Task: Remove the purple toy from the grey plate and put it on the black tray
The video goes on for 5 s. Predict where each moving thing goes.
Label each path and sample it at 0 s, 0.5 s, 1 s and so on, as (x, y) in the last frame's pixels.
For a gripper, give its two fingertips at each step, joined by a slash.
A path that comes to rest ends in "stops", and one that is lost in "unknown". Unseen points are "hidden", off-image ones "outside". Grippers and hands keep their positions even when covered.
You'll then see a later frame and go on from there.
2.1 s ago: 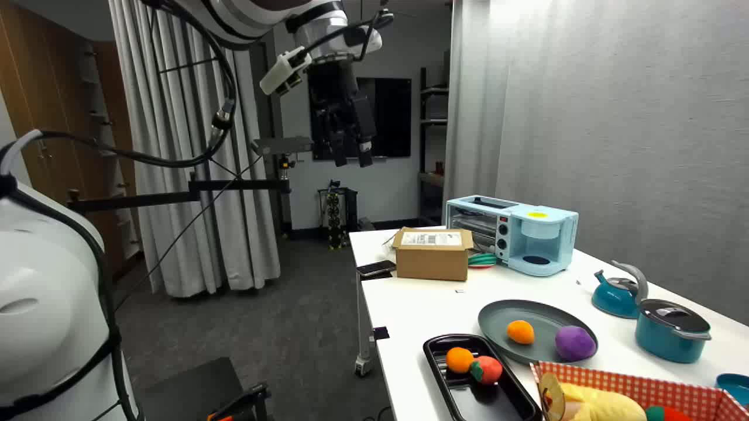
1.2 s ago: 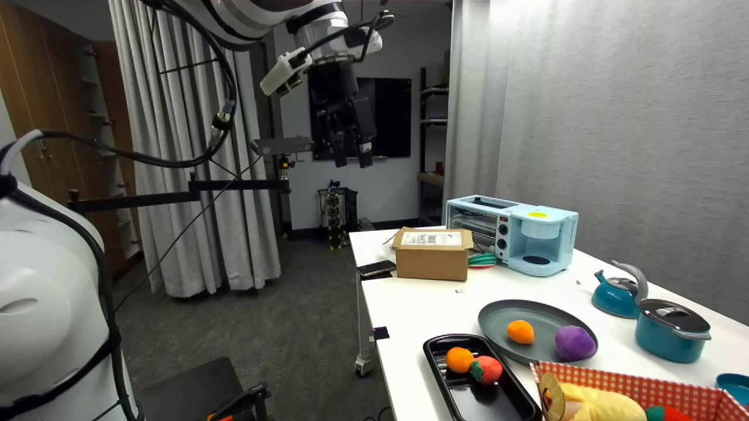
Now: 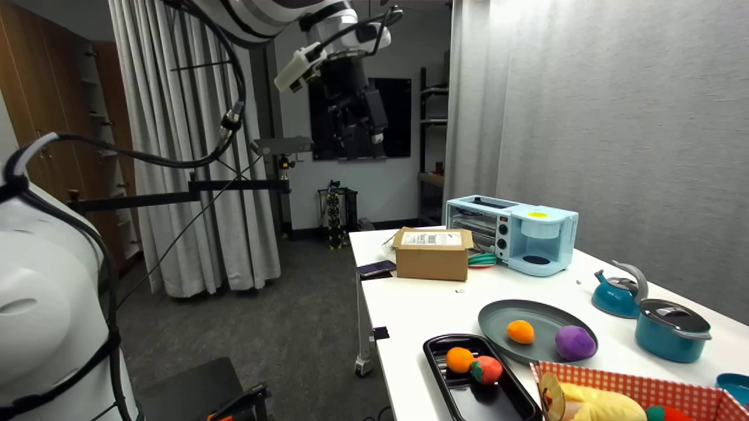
gripper: (379, 157)/(356, 159) (425, 159)/(400, 161) (443, 178)/(422, 179) (450, 220)/(429, 217) (465, 265)/(444, 257) (499, 286)/(475, 278) (538, 282)/(512, 274) (551, 278)/(527, 269) (547, 281)/(523, 273) (567, 312)/(540, 302) (573, 329)/(546, 319)

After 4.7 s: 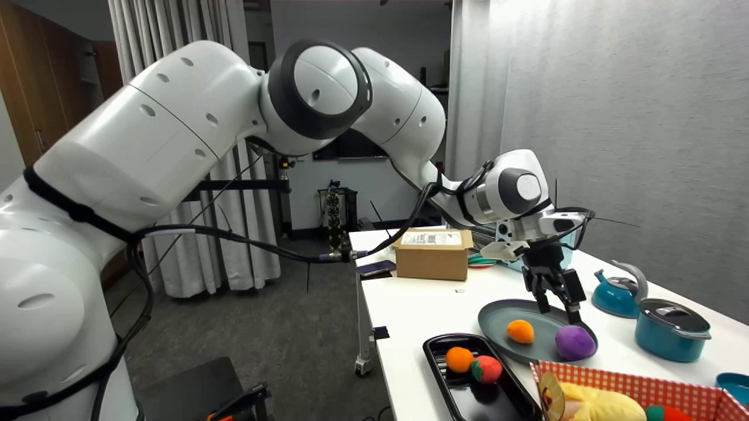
purple plush toy: (573, 343) (573, 343) (573, 343) (573, 343) (573, 343) (572, 344) (568, 348) (560, 350) (559, 350) (560, 354) (558, 360)
grey plate: (537, 332) (537, 332) (537, 332) (537, 332) (537, 332) (537, 332) (537, 332) (537, 332) (537, 332) (540, 335) (550, 342)
gripper: (574, 324)/(547, 313) (573, 328)/(545, 318) (587, 324)/(558, 314) (604, 333)/(574, 324) (604, 341)/(575, 332) (600, 334)/(571, 327) (602, 340)/(574, 334) (597, 347)/(569, 342) (579, 333)/(554, 330) (580, 342)/(555, 341) (574, 359)/(553, 356)

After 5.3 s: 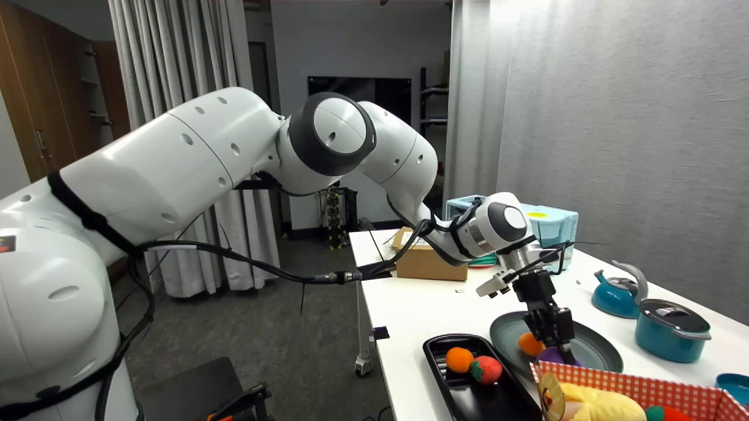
purple plush toy: (556, 365) (549, 351) (542, 336) (531, 329) (505, 346) (479, 363) (479, 375) (486, 387) (493, 398) (499, 399) (506, 398)
gripper: (569, 364)/(559, 363) (572, 352)/(568, 352) (570, 323)/(566, 323) (533, 318)/(529, 319) (501, 328)/(498, 329) (483, 356)/(480, 357) (479, 362)/(476, 363) (476, 360)/(472, 360) (480, 355)/(462, 358) (480, 350)/(456, 354) (480, 350)/(455, 354)

